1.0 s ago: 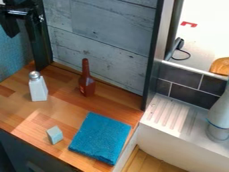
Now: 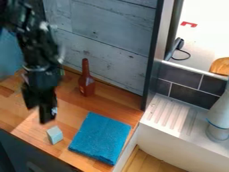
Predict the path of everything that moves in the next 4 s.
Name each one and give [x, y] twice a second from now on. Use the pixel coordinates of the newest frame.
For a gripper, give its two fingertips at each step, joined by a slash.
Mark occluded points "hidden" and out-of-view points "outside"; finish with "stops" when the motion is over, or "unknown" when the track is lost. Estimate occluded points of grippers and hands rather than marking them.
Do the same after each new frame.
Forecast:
pale blue-green cube: [55, 135] [55, 135] [55, 135] hidden hidden [79, 73] [93, 79] [100, 94] [101, 99]
black robot gripper: [30, 108]/[44, 123] [41, 119]/[49, 137] [42, 122]/[49, 141] [45, 131]/[51, 146] [48, 138]/[52, 150] [68, 83]/[75, 92] [87, 79]/[95, 87] [93, 95]/[100, 103] [95, 101]/[101, 108]

